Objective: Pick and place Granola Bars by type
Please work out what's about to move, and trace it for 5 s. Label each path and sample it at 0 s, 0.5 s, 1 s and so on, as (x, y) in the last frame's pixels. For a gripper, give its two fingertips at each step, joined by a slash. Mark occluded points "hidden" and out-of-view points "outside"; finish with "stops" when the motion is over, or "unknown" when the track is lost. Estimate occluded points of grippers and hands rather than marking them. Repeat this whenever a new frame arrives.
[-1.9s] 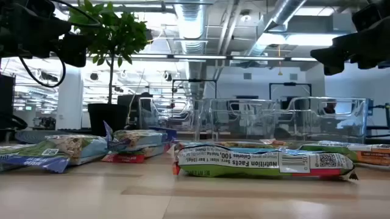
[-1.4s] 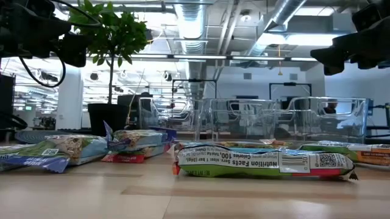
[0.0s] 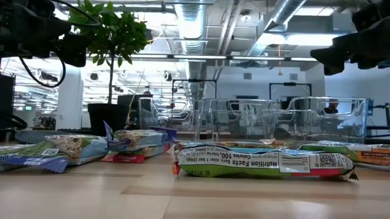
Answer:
robot's right gripper: (331, 44)/(311, 54) (331, 44)/(311, 54) (331, 44)/(311, 54) (331, 44)/(311, 54) (331, 44)/(311, 54) (331, 44)/(311, 54) (331, 44)/(311, 54) (331, 44)/(311, 54) (331, 44)/(311, 54) (331, 44)/(311, 54) (330, 34)/(310, 49)

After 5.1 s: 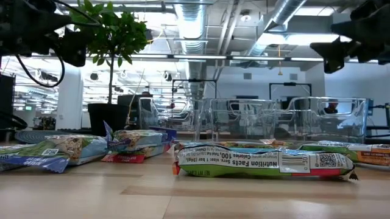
robot's left gripper: (92, 34)/(72, 20) (101, 39)/(88, 26) outside outside outside (96, 65)/(66, 49) (95, 75)/(66, 64) (104, 111)/(83, 118) (100, 130)/(85, 138) (104, 138)/(89, 142) (99, 156)/(84, 161)
robot's right gripper: (330, 27)/(310, 43) (333, 2)/(312, 21) outside outside outside outside outside outside outside/(307, 7) outside/(307, 7) outside/(308, 11)

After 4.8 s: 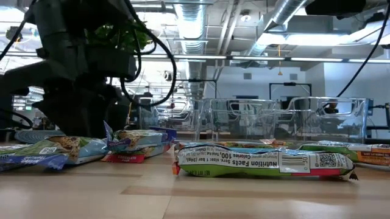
red-ended granola bar: hidden hidden hidden (113, 113) (161, 63) (177, 66) (179, 79) (176, 91) (173, 113) (170, 136) (170, 136)
robot's left gripper: (102, 151)/(86, 156) (93, 158)/(85, 161) (95, 156)/(86, 159) (114, 123)/(106, 126) (170, 63)/(169, 67) (181, 66)/(186, 68) (175, 84)/(182, 84) (175, 84)/(183, 83) (174, 100)/(184, 101) (186, 76)/(192, 78) (149, 52)/(149, 58)
robot's right gripper: outside/(308, 10) outside/(308, 11) outside/(308, 11) outside/(308, 14) outside/(308, 14) outside/(308, 13) outside/(306, 13) outside/(306, 14) outside/(306, 12) (321, 36)/(308, 50) (348, 88)/(345, 98)

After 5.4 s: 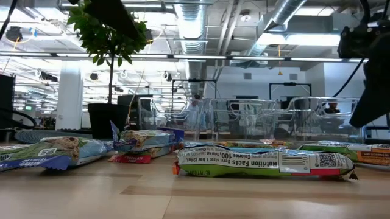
purple-ended granola bar: (352, 146) (352, 146) (352, 146) (352, 145) (350, 144) (344, 121) (331, 70) (308, 70) (276, 83) (243, 96) (238, 111)
robot's left gripper: (135, 35)/(137, 40) (130, 33)/(132, 35) (128, 39)/(130, 43) (116, 65)/(118, 72) (116, 65)/(118, 72) (117, 65)/(119, 72) (118, 64)/(121, 70) (118, 67)/(121, 73) (114, 75)/(116, 82) stops
robot's right gripper: (352, 125)/(353, 126) (357, 140)/(358, 138) (359, 156)/(361, 152) (358, 153)/(359, 151) (356, 151)/(357, 149) (350, 127)/(351, 126) (329, 64)/(334, 64) (308, 71)/(313, 69) (253, 77)/(257, 77) (222, 88)/(226, 90) (222, 88)/(228, 90)

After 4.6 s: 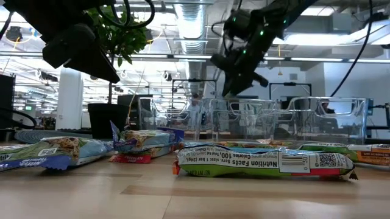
purple-ended granola bar: (237, 99) (238, 114) (239, 130) (239, 136) stops
purple-ended granola bar: (146, 139) (146, 139) (146, 139) (146, 139) (146, 139) (146, 139) (147, 139) (144, 139) (134, 139) stops
red-ended granola bar: (145, 153) (145, 153) (145, 153) (145, 153) (145, 153) (145, 153) (145, 153) (140, 152) (127, 148) stops
robot's left gripper: (114, 75)/(116, 82) (113, 76)/(115, 83) (115, 76)/(118, 83) (137, 82)/(143, 86) (159, 91)/(165, 87) (158, 100)/(164, 96) (155, 115)/(164, 112) (151, 141)/(158, 147) (145, 125)/(150, 134) (146, 125)/(143, 137) (144, 135)/(140, 149)
robot's right gripper: (223, 95)/(227, 97) (221, 82)/(228, 85) (220, 59)/(231, 65) (257, 19)/(264, 28) (304, 22)/(307, 27) (322, 35)/(326, 36) (321, 35)/(325, 36) (318, 32)/(323, 34) stops

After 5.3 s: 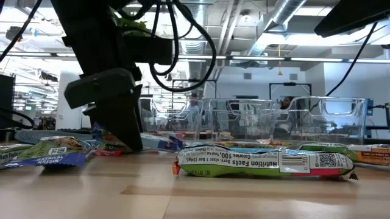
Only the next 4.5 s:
purple-ended granola bar: (136, 140) (137, 138) (146, 129) (180, 96) (211, 81) (236, 72) (235, 88) (230, 98) (232, 123) (233, 134)
robot's left gripper: (140, 135)/(138, 150) (138, 140)/(138, 150) (144, 137)/(145, 142) (184, 86)/(188, 89) (224, 68)/(232, 68) (230, 73)/(238, 70) (232, 94)/(239, 91) (226, 96)/(235, 93) (230, 99)/(243, 93) (235, 54)/(247, 47)
robot's right gripper: (316, 33)/(321, 35) (316, 33)/(321, 35) (316, 33)/(321, 35) (316, 33)/(321, 35) (315, 32)/(321, 36) (316, 33)/(321, 35) (319, 40)/(324, 41) stops

